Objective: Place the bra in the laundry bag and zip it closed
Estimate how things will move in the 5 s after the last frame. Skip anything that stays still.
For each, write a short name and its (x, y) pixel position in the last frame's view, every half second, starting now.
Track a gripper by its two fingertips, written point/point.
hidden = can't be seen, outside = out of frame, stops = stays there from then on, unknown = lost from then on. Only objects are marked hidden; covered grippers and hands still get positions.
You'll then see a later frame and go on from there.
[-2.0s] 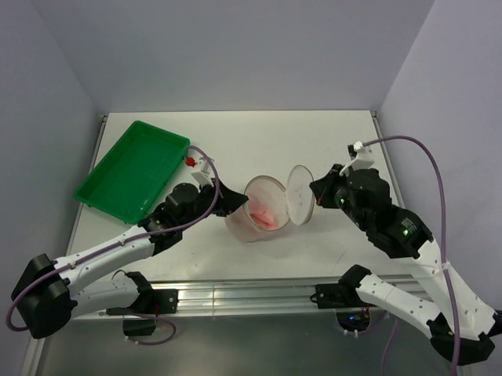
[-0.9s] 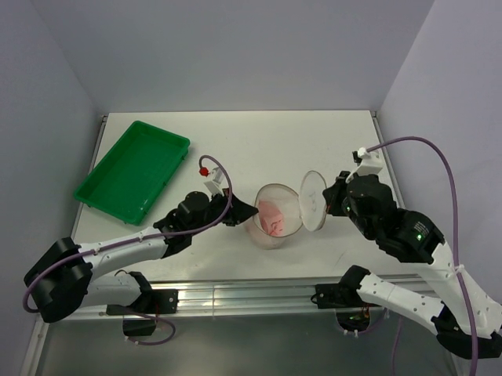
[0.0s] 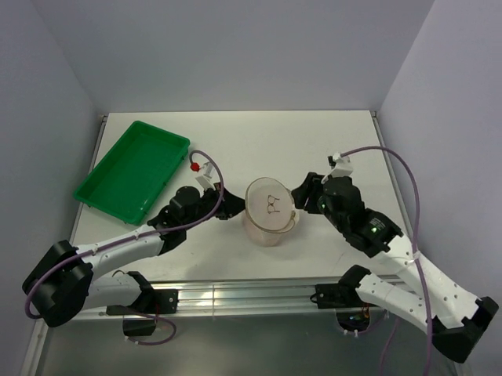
white mesh laundry bag: (270, 212) (269, 212) (266, 211) (261, 200) (266, 203) stops
robot's left gripper: (249, 203)/(249, 203) (251, 204)/(251, 204) (251, 198)/(251, 198) (233, 178)/(237, 177) (238, 191)/(244, 192) (272, 224)/(282, 228) (271, 213)/(284, 220) (272, 210)/(280, 216) (273, 212)/(281, 217) (276, 215)/(276, 215) (263, 217)/(264, 217)
robot's right gripper: (293, 191)/(307, 193) (288, 197)/(302, 199) (290, 200)/(291, 200) (288, 203)/(288, 203) (289, 203)/(289, 203) (288, 201)/(288, 201) (287, 201)/(287, 201) (287, 202)/(287, 202) (287, 202)/(287, 202) (287, 200)/(287, 200) (291, 192)/(291, 192)

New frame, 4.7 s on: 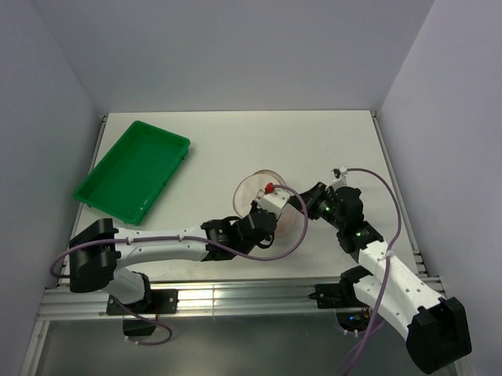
white mesh laundry bag: (264, 203) (264, 203) (264, 205) (264, 208) (265, 208) (271, 200) (279, 191) (281, 191) (281, 193) stops
robot's left gripper: (271, 215)/(272, 215) (260, 212)/(260, 212) (268, 207)/(268, 207) (278, 212)/(278, 213) (278, 215)/(278, 215) (269, 225)/(269, 225) (251, 218)/(251, 218) (267, 229)/(282, 237) (267, 221)/(280, 226) (272, 218)/(283, 222) (278, 219)/(278, 219)
robot's right gripper: (288, 198)/(288, 198) (294, 186)/(295, 187) (283, 203)/(297, 207) (280, 203)/(288, 208) (283, 205)/(283, 205) (289, 193)/(289, 193) (294, 177)/(294, 177) (293, 178)/(293, 178) (292, 180)/(292, 180) stops

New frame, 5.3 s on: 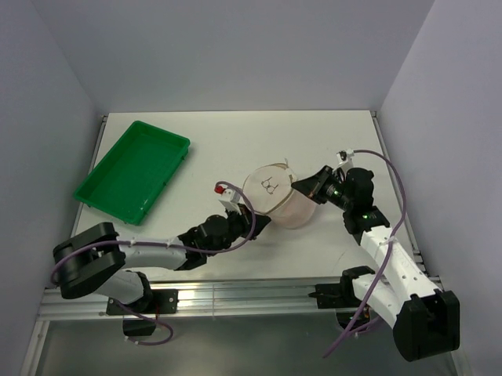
white mesh laundry bag: (278, 196) (258, 204) (259, 210) (261, 210) (262, 208) (260, 205) (249, 195) (260, 198) (268, 202) stops
robot's left gripper: (269, 218)/(269, 218) (247, 213)/(247, 213) (260, 213)/(260, 213) (277, 222)/(277, 222) (277, 225)/(277, 225) (256, 221)/(256, 221) (247, 216)/(247, 216) (271, 206)/(272, 206) (279, 204)/(279, 204) (280, 211)/(280, 211) (266, 218)/(267, 218)
robot's right gripper: (293, 184)/(293, 184) (275, 181)/(280, 184) (273, 196)/(286, 199) (276, 208)/(287, 212) (281, 207)/(281, 207) (279, 199)/(279, 199) (265, 189)/(265, 189) (276, 168)/(293, 172) (285, 193)/(299, 200) (284, 199)/(284, 199) (282, 198)/(282, 198)

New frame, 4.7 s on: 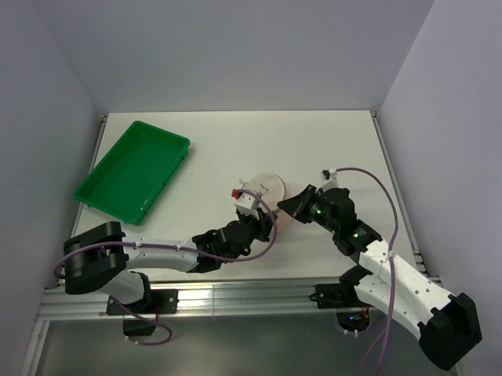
white mesh laundry bag: (265, 204) (267, 200) (266, 198) (256, 204) (259, 208) (254, 207) (253, 199) (250, 208) stops
robot's left gripper: (275, 215)/(275, 215) (259, 224)/(259, 224) (246, 217)/(246, 217) (240, 220)/(241, 220) (259, 221)/(259, 221) (260, 224)/(260, 224) (234, 223)/(234, 223) (236, 225)/(236, 225) (257, 224)/(258, 224) (254, 225)/(254, 225) (240, 223)/(240, 223)
robot's right gripper: (280, 203)/(280, 203) (287, 188)/(287, 188) (288, 185)/(288, 185) (273, 176)/(290, 181) (264, 213)/(280, 217) (267, 210)/(267, 210) (275, 199)/(275, 199) (261, 201)/(277, 202) (258, 218)/(269, 219) (260, 213)/(260, 213) (254, 208)/(254, 208)

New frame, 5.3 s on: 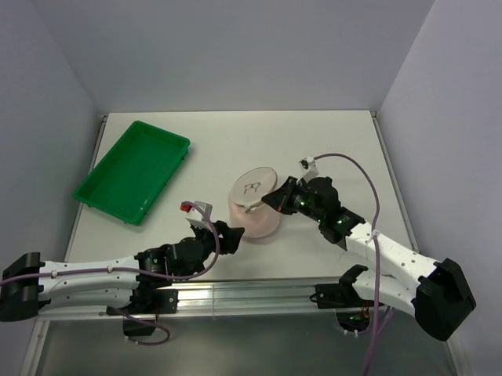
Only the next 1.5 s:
white mesh laundry bag: (255, 203) (266, 194) stops
robot's left gripper: (226, 223)/(243, 227) (214, 216)/(240, 221) (223, 213)/(251, 221) (232, 214)/(259, 225)
robot's right gripper: (262, 199)/(263, 199) (273, 194)/(293, 196) (306, 189)/(326, 191) (317, 187)/(338, 191)

